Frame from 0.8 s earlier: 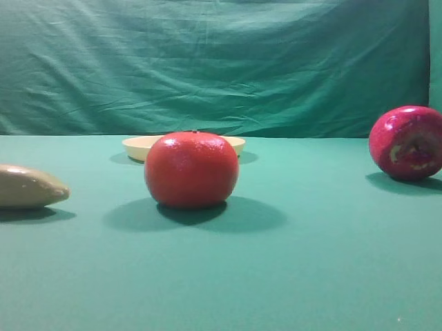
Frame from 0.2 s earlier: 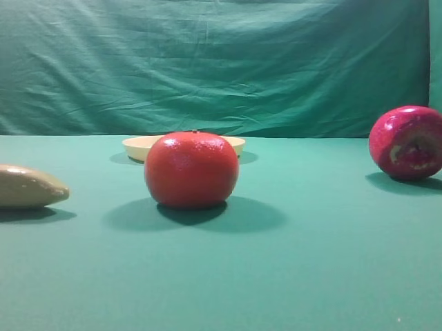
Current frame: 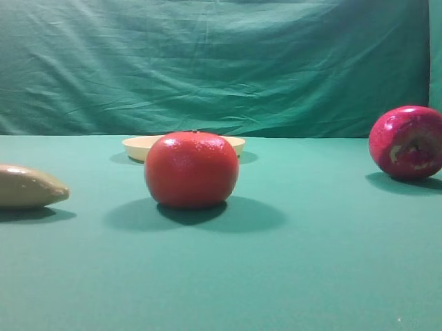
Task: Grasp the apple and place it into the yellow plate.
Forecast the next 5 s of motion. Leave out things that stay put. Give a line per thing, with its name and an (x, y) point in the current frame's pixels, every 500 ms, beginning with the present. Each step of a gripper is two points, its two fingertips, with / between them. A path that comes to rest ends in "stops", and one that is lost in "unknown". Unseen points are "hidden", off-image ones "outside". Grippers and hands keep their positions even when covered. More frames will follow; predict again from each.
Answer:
red apple: (407, 143) (407, 143) (407, 143) (407, 143) (407, 143) (407, 143) (409, 143) (412, 142) (410, 141) (366, 66) (258, 26)
black robot gripper: outside outside outside outside outside outside outside outside (370, 160)/(441, 156) (330, 80)/(398, 76) (227, 39)/(280, 37)

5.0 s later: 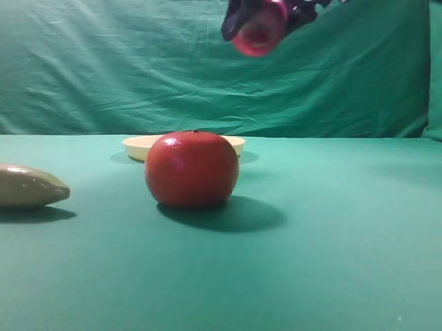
red apple: (258, 26) (220, 83) (192, 118) (183, 126) (194, 127) (190, 126) (178, 126) (167, 126) (168, 126) (183, 127) (195, 128)
black robot gripper: (227, 39)/(280, 37) (187, 79)/(241, 76) (173, 66)/(217, 65) (180, 26)/(214, 28) outside outside outside outside outside outside outside

